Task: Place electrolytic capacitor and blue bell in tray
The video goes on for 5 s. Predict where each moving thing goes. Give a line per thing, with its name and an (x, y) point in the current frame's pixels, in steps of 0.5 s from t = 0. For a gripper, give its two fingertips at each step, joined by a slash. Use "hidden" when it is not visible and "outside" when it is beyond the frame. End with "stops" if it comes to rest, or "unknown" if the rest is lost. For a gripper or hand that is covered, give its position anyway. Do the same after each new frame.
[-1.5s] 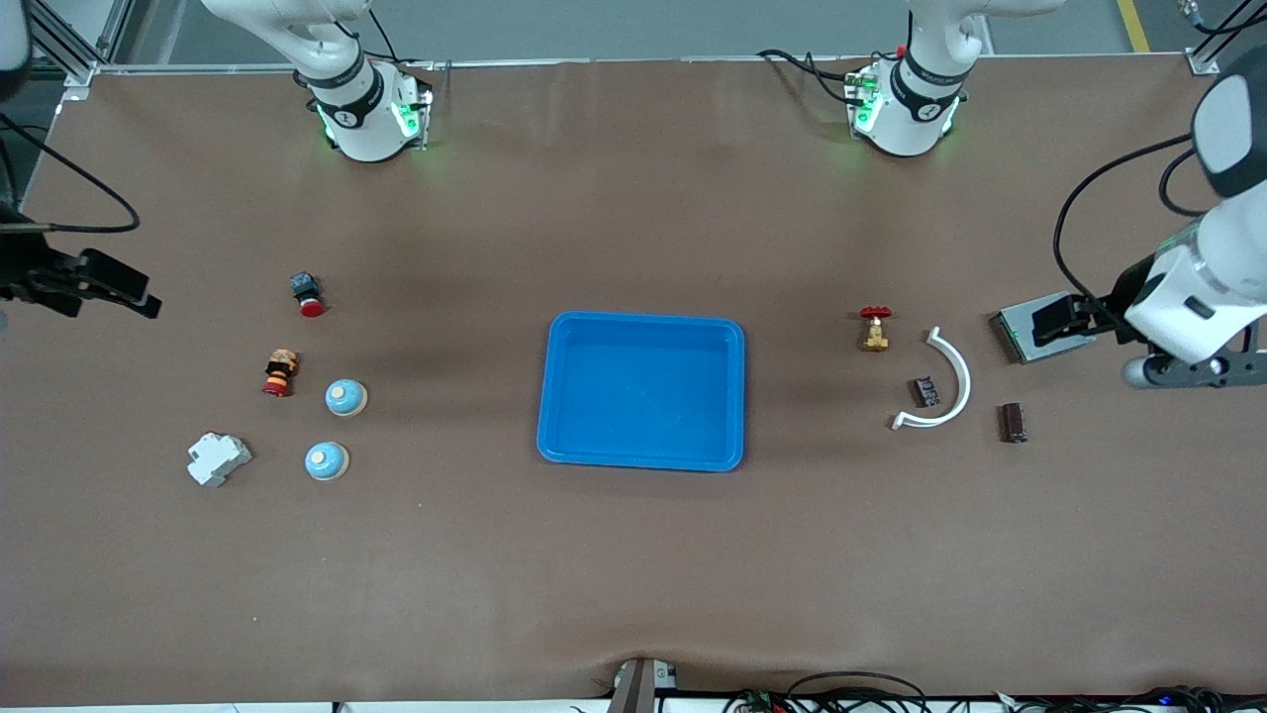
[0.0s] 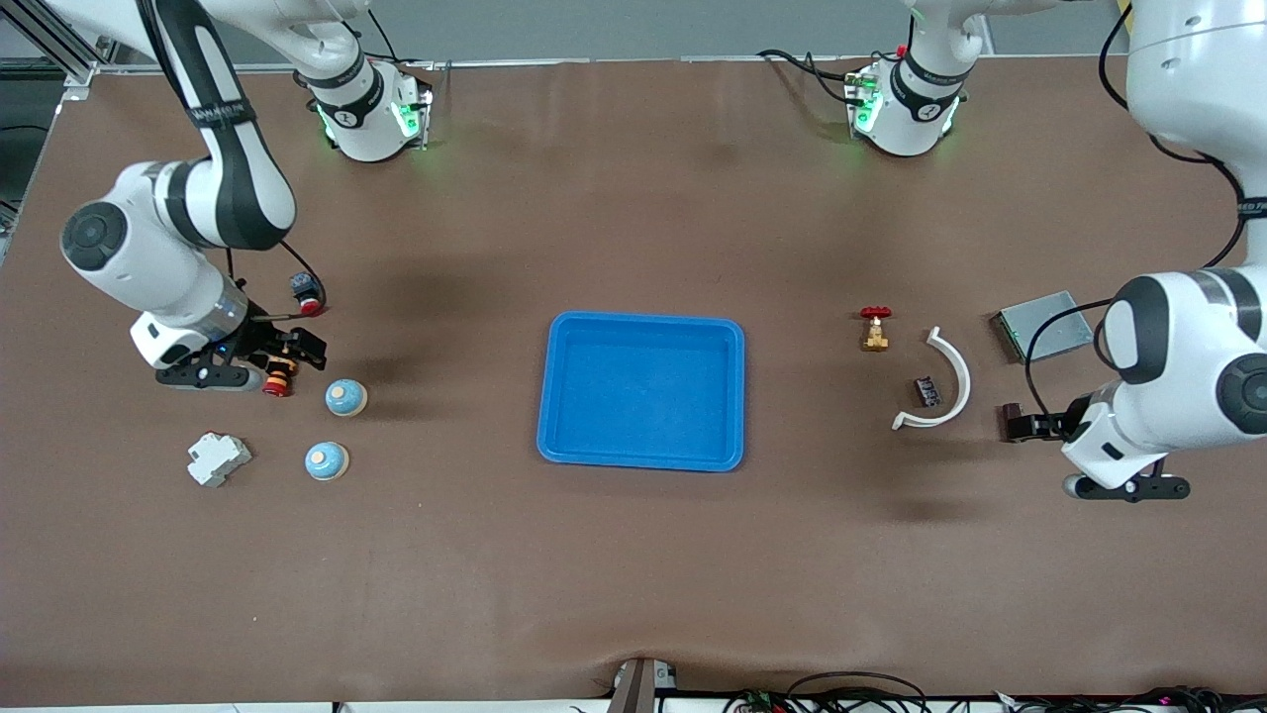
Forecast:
blue bell: (346, 398) (346, 398) (346, 398) (351, 398) (361, 399) (371, 400) (446, 383) (522, 358) (551, 357) (574, 358) (592, 356)
robot's left gripper: (1017, 433)/(1079, 432) (993, 441)/(1052, 440) (1004, 430)/(1060, 429) (994, 425)/(1049, 423) (989, 423)/(1042, 421) (988, 421)/(1039, 420) (998, 422)/(1020, 421) (1005, 431)/(1024, 430) (993, 443)/(1012, 438) (912, 429)/(932, 420) (798, 397)/(815, 384)
robot's right gripper: (268, 364)/(321, 365) (302, 382)/(351, 384) (323, 390)/(371, 392) (322, 396)/(371, 399) (331, 400)/(363, 402) (351, 400)/(383, 403) (423, 384)/(457, 393) (504, 353)/(536, 366) (544, 335)/(575, 350) (567, 345)/(596, 361) (578, 349)/(606, 365)

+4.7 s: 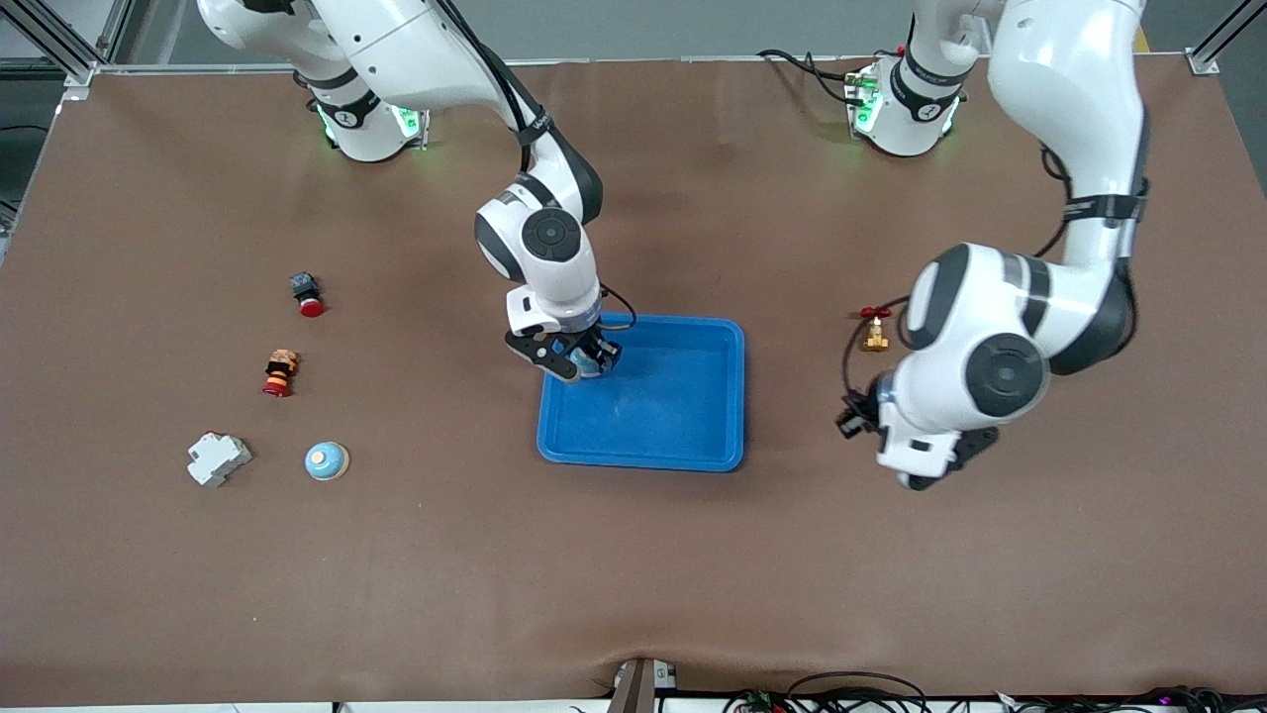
robot's left gripper: (855, 416)/(873, 404) (762, 387)/(778, 374) (729, 384)/(744, 371) (708, 378)/(721, 365) (698, 369)/(711, 357) (699, 367)/(712, 355) (691, 379)/(724, 350) (753, 379)/(804, 354) (862, 414)/(922, 402) (919, 433)/(978, 427) (912, 410)/(969, 404)
robot's right gripper: (572, 350)/(600, 366) (581, 347)/(609, 363) (584, 350)/(611, 367) (576, 349)/(617, 373) (550, 356)/(598, 377) (476, 390)/(529, 408) (410, 406)/(466, 418) (336, 433)/(392, 438) (286, 450)/(343, 451) (299, 449)/(350, 450) (297, 460)/(347, 460)

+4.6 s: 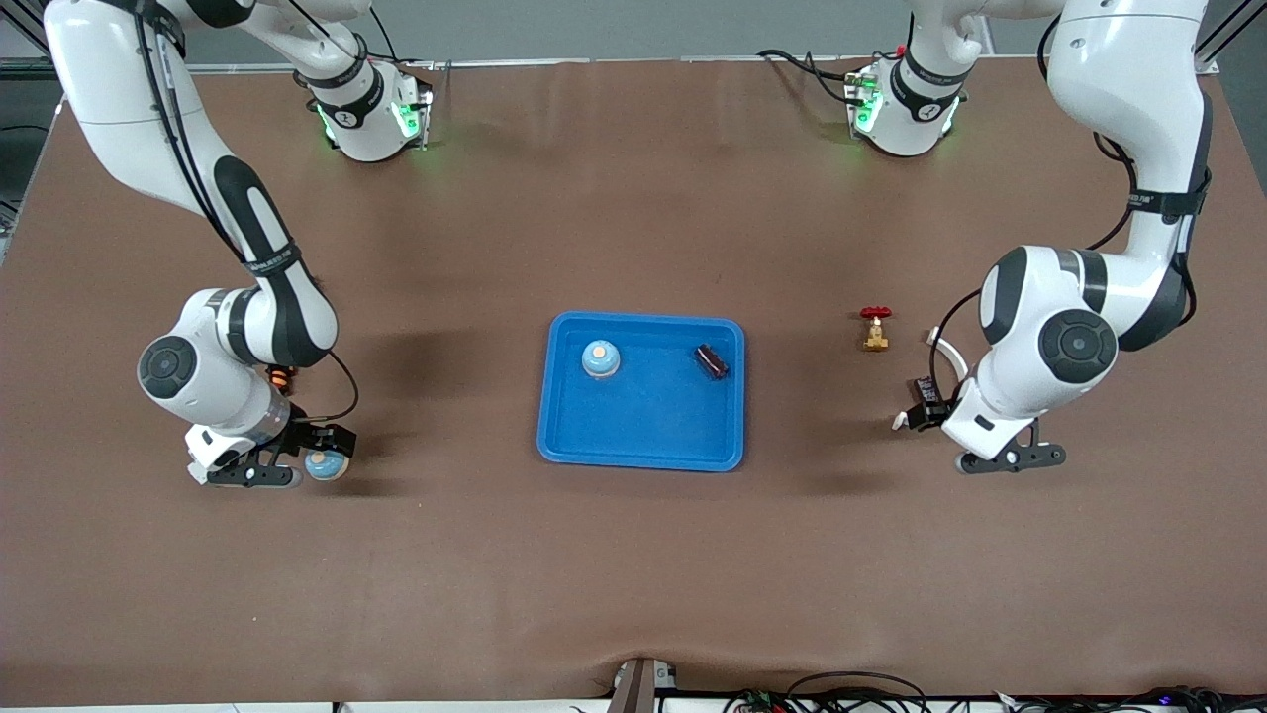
blue bell: (327, 461) (327, 461) (327, 461) (327, 461) (336, 463) (376, 455) (453, 438) (529, 420) (574, 411) (586, 411) (589, 412)
robot's left gripper: (921, 426)/(980, 420) (911, 409)/(968, 403) (901, 402)/(954, 393) (897, 400)/(949, 391) (893, 395)/(944, 386) (890, 391)/(940, 382) (892, 390)/(929, 382) (898, 389)/(916, 385) (901, 404)/(920, 398) (852, 418)/(869, 407) (790, 433)/(805, 419)
robot's right gripper: (298, 451)/(349, 452) (297, 462)/(347, 462) (303, 463)/(352, 462) (304, 464)/(351, 462) (312, 467)/(346, 465) (348, 455)/(383, 457) (448, 427)/(483, 435) (525, 403)/(558, 416) (565, 399)/(596, 415) (577, 401)/(607, 417) (578, 403)/(607, 420)

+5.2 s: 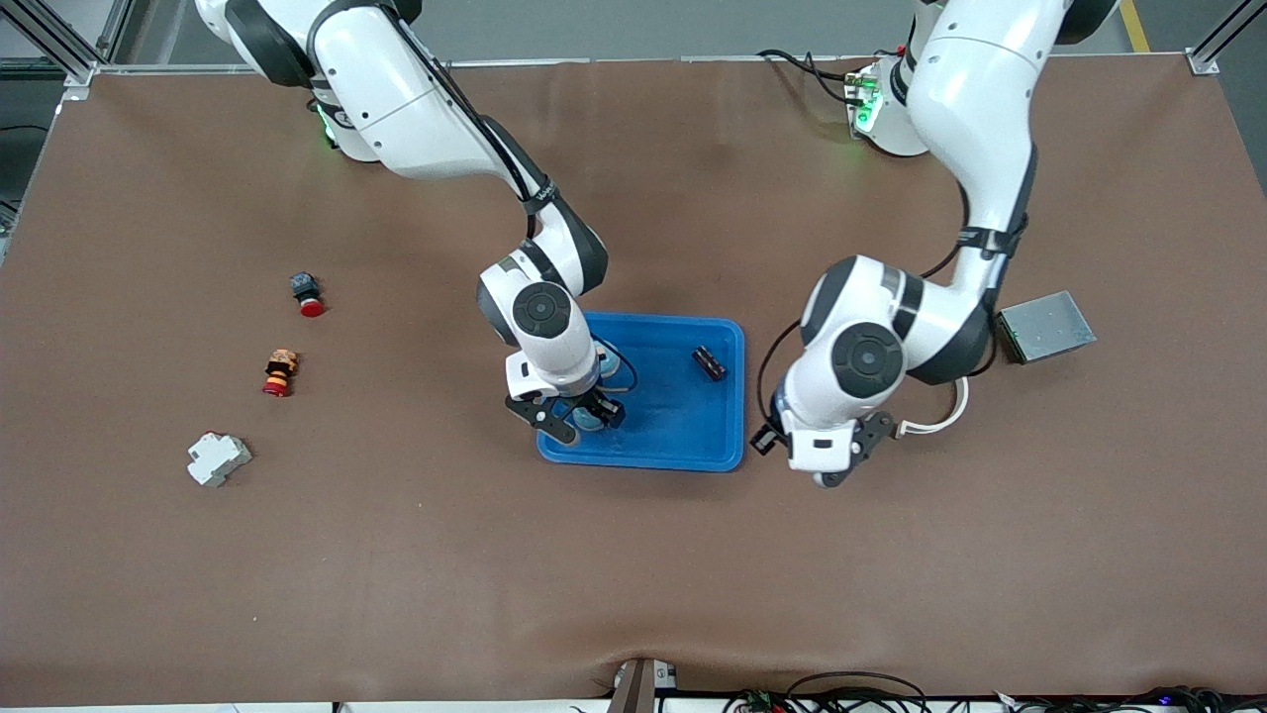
robot's left gripper: (766, 434)/(780, 419) (706, 424)/(721, 411) (693, 426)/(706, 413) (682, 417)/(696, 405) (682, 422)/(703, 402) (685, 435)/(724, 400) (749, 435)/(795, 402) (835, 423)/(891, 399) (929, 408)/(991, 394) (997, 374)/(1063, 367) (1053, 328)/(1128, 322)
robot's right gripper: (576, 403)/(608, 422) (570, 401)/(611, 426) (557, 403)/(601, 428) (494, 429)/(545, 452) (440, 431)/(496, 455) (316, 438)/(382, 450) (169, 430)/(244, 433) (91, 392)/(168, 394) (72, 364)/(150, 365) (66, 333)/(146, 333) (61, 309)/(141, 310)

